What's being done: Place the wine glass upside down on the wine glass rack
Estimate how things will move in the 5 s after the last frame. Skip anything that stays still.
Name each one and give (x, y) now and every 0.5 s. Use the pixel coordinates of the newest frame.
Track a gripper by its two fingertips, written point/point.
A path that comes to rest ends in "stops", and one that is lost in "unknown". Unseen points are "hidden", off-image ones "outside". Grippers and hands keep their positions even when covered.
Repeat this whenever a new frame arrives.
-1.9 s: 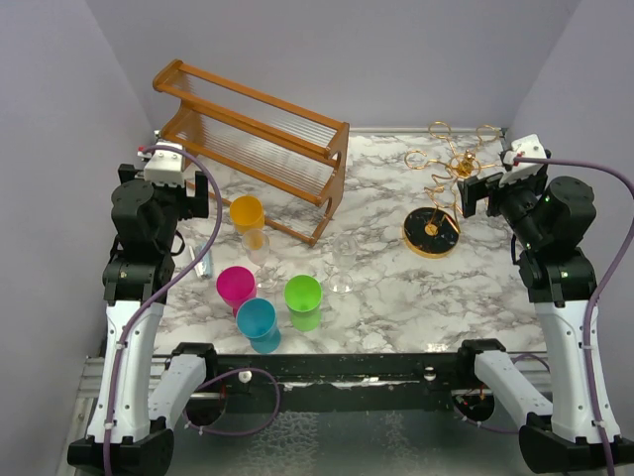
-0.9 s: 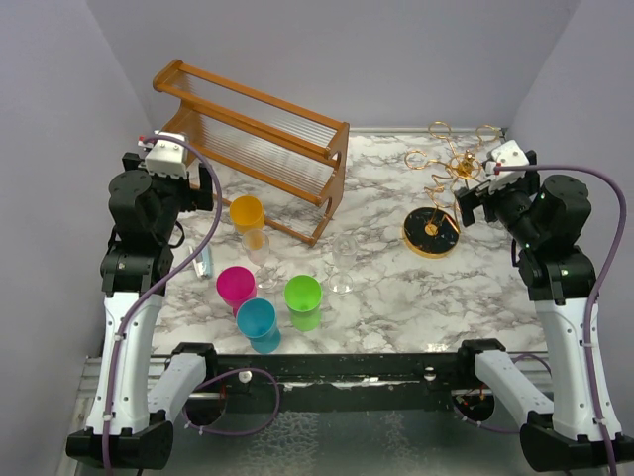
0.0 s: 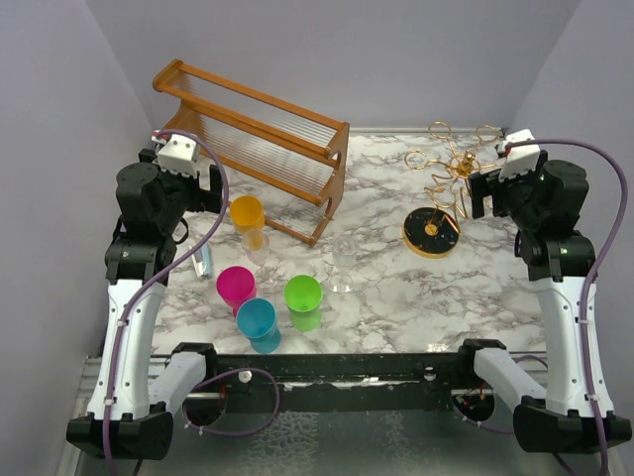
clear wine glass: (259, 256) (259, 256) (259, 256) (259, 256) (259, 256) (259, 256) (259, 256) (259, 256) (275, 223) (292, 190) (312, 153)
gold wire glass rack with black base: (444, 194) (442, 194) (434, 193) (427, 198) stops
robot's left gripper: (179, 169)/(222, 180) (187, 170)/(228, 181) (193, 170)/(233, 183) (203, 172)/(241, 187) (220, 193)/(250, 213) (238, 214)/(254, 232) (256, 232)/(264, 243) (259, 234)/(263, 239) (262, 230)/(263, 231) (268, 200)/(269, 202) (281, 132)/(283, 134)
robot's right gripper: (472, 189)/(513, 176) (473, 201)/(505, 191) (469, 197)/(488, 189) (460, 199)/(479, 190) (450, 211)/(482, 191) (447, 217)/(480, 193) (447, 214)/(481, 188) (447, 211)/(480, 186) (446, 208)/(479, 182) (434, 193)/(462, 164) (407, 158)/(421, 134)

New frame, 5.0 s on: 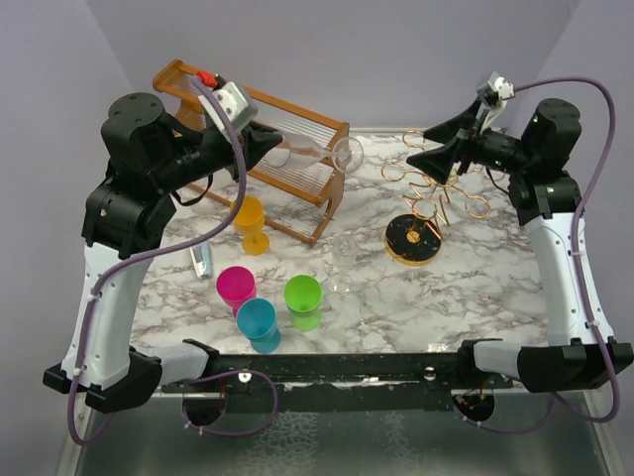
clear wine glass: (312, 152) (326, 130) (341, 108) (343, 107) (349, 112) (381, 94) (415, 82) (434, 100) (430, 125) (423, 142) (420, 151)
robot's left gripper: (281, 133)/(282, 135) (303, 92)/(304, 94) (303, 88)/(305, 90) (305, 88)/(307, 90) (293, 84)/(310, 101) (237, 99)/(276, 122) (232, 126)/(268, 150) (233, 139)/(268, 166) (235, 144)/(269, 172) stops
robot's right gripper: (407, 158)/(422, 134) (381, 138)/(392, 126) (386, 125)/(391, 121) (384, 123)/(386, 121) (393, 117)/(394, 117) (440, 94)/(442, 93) (475, 75)/(478, 75) (476, 88)/(478, 86) (460, 97)/(461, 95) (450, 110)/(450, 107) (442, 120)/(442, 117)

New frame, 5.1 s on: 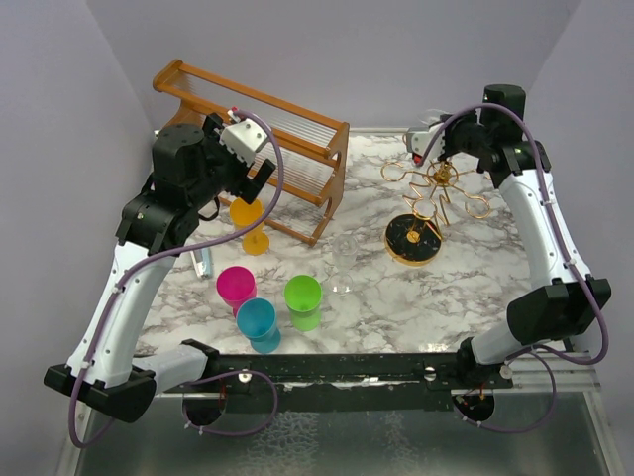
clear wine glass: (419, 153) (414, 155) (409, 156) (406, 157) (404, 158) (401, 161) (402, 163) (399, 161) (395, 159) (393, 162) (393, 166)
robot's right gripper: (440, 120)/(440, 118) (435, 117)/(435, 114) (423, 120)/(423, 118) (422, 120)/(422, 118) (419, 123)/(419, 121) (417, 128)/(416, 126) (416, 132)/(415, 130) (413, 127)/(412, 125) (407, 126)/(406, 123) (403, 137)/(402, 133) (406, 139)/(403, 130)

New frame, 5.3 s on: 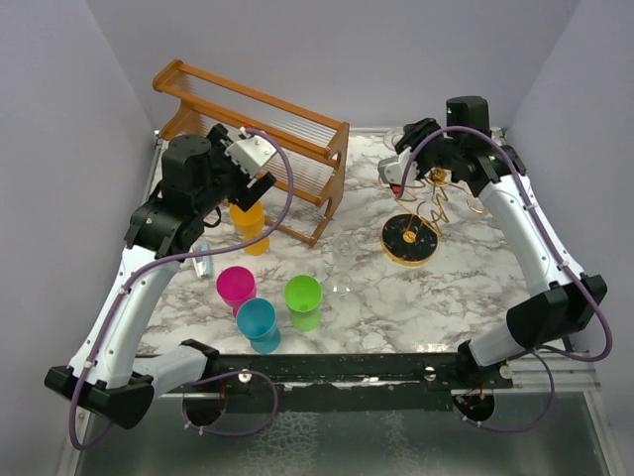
robot's left gripper: (231, 150)/(261, 180) (234, 156)/(263, 186) (235, 161)/(264, 190) (236, 160)/(264, 190) (236, 160)/(264, 190) (238, 165)/(266, 194) (241, 174)/(268, 202) (229, 188)/(255, 204) (228, 196)/(247, 203) (236, 207)/(241, 209) (236, 204)/(237, 205)
robot's right gripper: (408, 141)/(404, 129) (408, 146)/(403, 132) (405, 149)/(401, 134) (405, 150)/(400, 135) (406, 155)/(401, 139) (402, 149)/(402, 128) (407, 141)/(416, 115) (422, 182)/(435, 156) (423, 196)/(436, 171) stops

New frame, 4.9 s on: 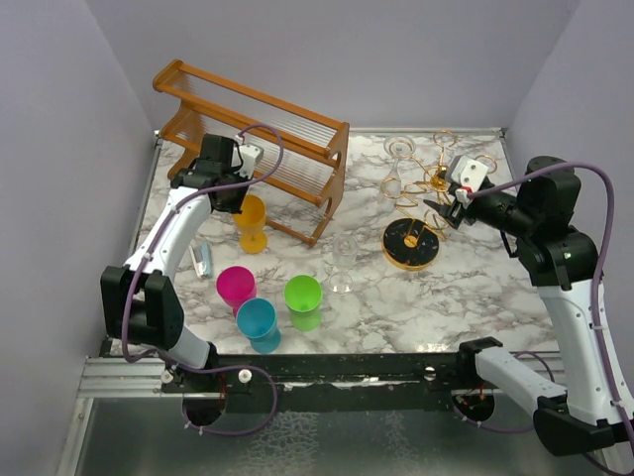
yellow plastic goblet: (250, 222) (240, 205) (225, 165) (244, 127) (286, 107) (317, 102) (338, 107) (352, 112) (358, 115) (379, 111) (430, 84)
robot's left gripper: (238, 206)/(239, 207) (225, 194)/(226, 195) (207, 149)/(209, 150) (189, 108)/(190, 109) (254, 89)/(255, 89) (282, 85)/(282, 86) (303, 91)/(303, 92) (321, 95)/(321, 95) (328, 96)/(329, 96) (315, 101)/(332, 114) (260, 113)/(296, 138)
robot's right gripper: (425, 199)/(438, 175) (434, 187)/(459, 158) (440, 178)/(477, 145) (446, 161)/(488, 123) (440, 146)/(480, 108) (434, 135)/(469, 106) (426, 116)/(449, 96) (405, 118)/(416, 109) (397, 125)/(400, 124) (413, 116)/(414, 116) (470, 82)/(472, 81)

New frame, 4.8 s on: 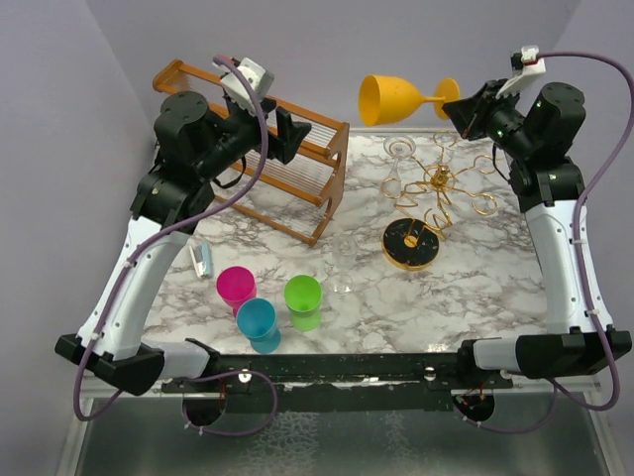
yellow plastic goblet: (403, 100) (471, 58) (497, 86) (483, 112) (469, 138) (456, 159) (450, 163) (444, 166) stops
robot's left gripper: (278, 103)/(310, 124) (252, 130)/(287, 156) (249, 132)/(284, 159) stops
robot's right gripper: (444, 105)/(446, 104) (530, 50)/(534, 49) (532, 71)/(534, 70) (506, 83)/(507, 82) (482, 111)/(483, 109) (468, 128)/(468, 126) (460, 133)/(460, 131) (453, 136)/(453, 134) (451, 134)/(451, 133) (456, 130)/(456, 128) (457, 135)/(458, 130)

